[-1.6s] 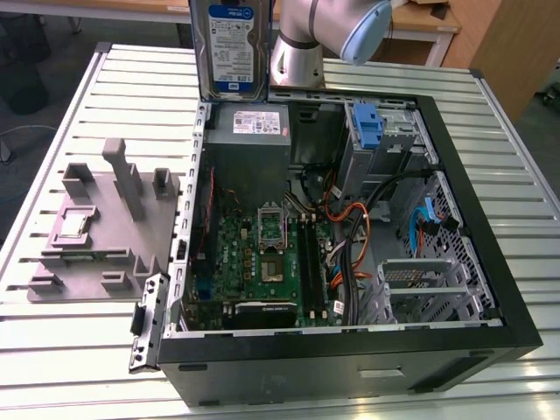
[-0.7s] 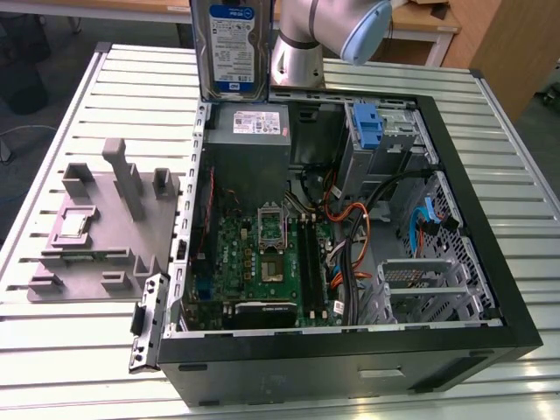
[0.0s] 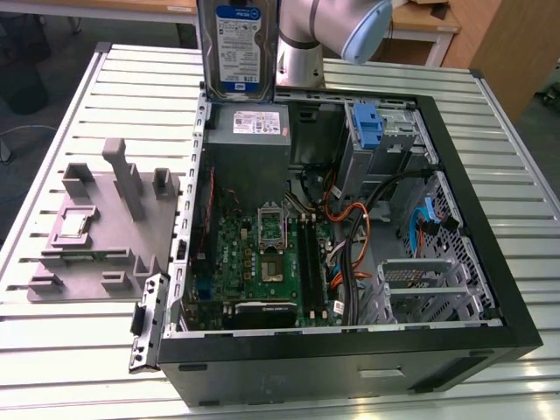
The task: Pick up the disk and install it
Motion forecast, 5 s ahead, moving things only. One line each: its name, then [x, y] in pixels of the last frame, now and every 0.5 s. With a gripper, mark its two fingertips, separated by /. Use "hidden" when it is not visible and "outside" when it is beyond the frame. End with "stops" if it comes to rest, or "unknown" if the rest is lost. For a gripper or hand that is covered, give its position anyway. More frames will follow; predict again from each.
hard disk in blue caddy: [238, 38] [248, 38] [254, 39] [254, 39] [254, 39] [254, 42] [254, 43] [260, 45] [268, 46] [280, 46] [291, 47]
black robot gripper: outside outside [254, 6]/[254, 1] [254, 7]/[254, 1] [254, 7]/[254, 1] [255, 9]/[255, 2] [255, 11]/[255, 3] [262, 12]/[262, 4] [271, 13]/[271, 6] [284, 15]/[284, 7] [297, 17]/[296, 8]

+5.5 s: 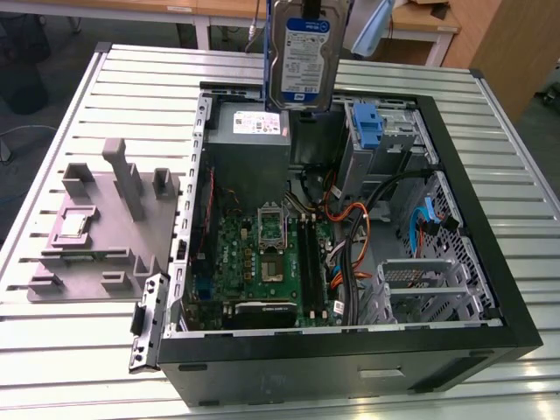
hard disk in blue caddy: [303, 48] [307, 49] [311, 49] [315, 50] [319, 51] [322, 54] [323, 59] [324, 63] [326, 69] [328, 77] [330, 87]
black robot gripper: [310, 18]/[309, 10] [314, 19]/[313, 10] [318, 20]/[317, 11] [323, 21]/[321, 12] [327, 22]/[326, 13] [330, 26]/[328, 16] [331, 31]/[329, 21] [332, 36]/[331, 26] [334, 42]/[332, 31] [336, 51]/[334, 39] [339, 61]/[337, 49]

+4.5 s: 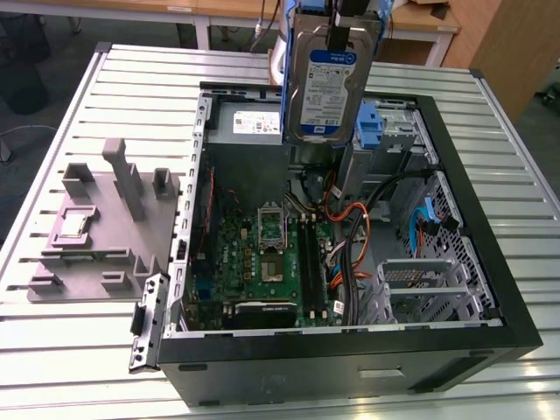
hard disk in blue caddy: [328, 77] [330, 87] [332, 97] [334, 108] [337, 122] [340, 135] [342, 148] [344, 162] [347, 176] [350, 191] [352, 203]
black robot gripper: [336, 51]/[334, 39] [339, 61]/[337, 49] [342, 72]/[340, 60] [345, 84]/[342, 71] [347, 98]/[345, 84] [350, 111]/[348, 97] [353, 126]/[351, 110] [357, 141]/[354, 125] [361, 157]/[358, 140] [365, 173]/[361, 155] [368, 187]/[364, 169]

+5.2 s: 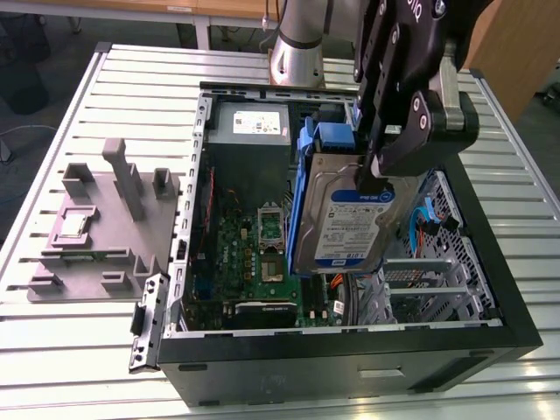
hard disk in blue caddy: [353, 208] [354, 208] [355, 208] [363, 209] [374, 210] [387, 210] [400, 211] [416, 211] [430, 212] [444, 213] [456, 213]
black robot gripper: [369, 193]/[366, 174] [370, 193]/[367, 174] [372, 193]/[368, 174] [380, 193]/[375, 174] [393, 194]/[388, 175] [407, 195]/[402, 175] [423, 196]/[418, 176] [440, 197]/[434, 178] [456, 198]/[450, 179] [472, 200]/[465, 181] [486, 201]/[479, 182]

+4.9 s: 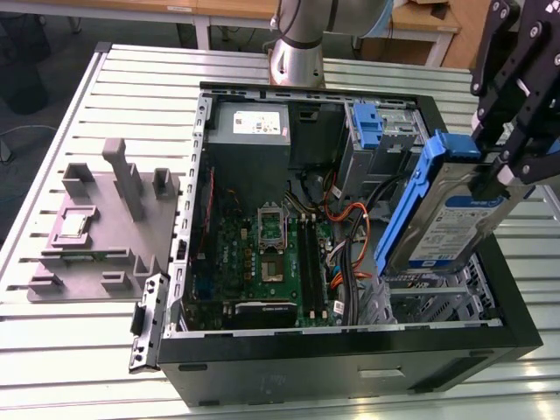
hard disk in blue caddy: [455, 213] [462, 214] [466, 215] [466, 214] [465, 213] [465, 212] [465, 214] [465, 216] [466, 219] stops
black robot gripper: [485, 200]/[477, 181] [493, 203]/[485, 183] [498, 204]/[490, 185] [497, 204]/[489, 185] [497, 203]/[489, 185] [496, 203]/[488, 185] [496, 205]/[488, 187] [497, 208]/[489, 190] [497, 211]/[489, 193] [497, 214]/[489, 196] [497, 216]/[489, 197]

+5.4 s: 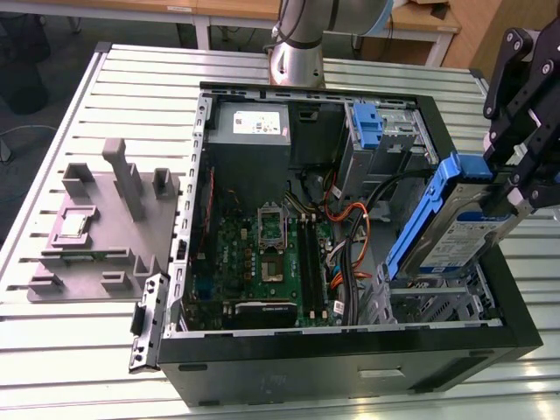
hard disk in blue caddy: [466, 225] [464, 226] [463, 227] [463, 228] [463, 228] [462, 229] [461, 230] [460, 232] [458, 235] stops
black robot gripper: [496, 217]/[488, 199] [495, 219]/[487, 201] [494, 220]/[486, 202] [493, 220]/[486, 202] [493, 221]/[485, 202] [492, 222]/[484, 204] [491, 223]/[483, 205] [489, 226]/[481, 207] [487, 228]/[479, 210] [484, 230]/[477, 213] [483, 232]/[476, 214]

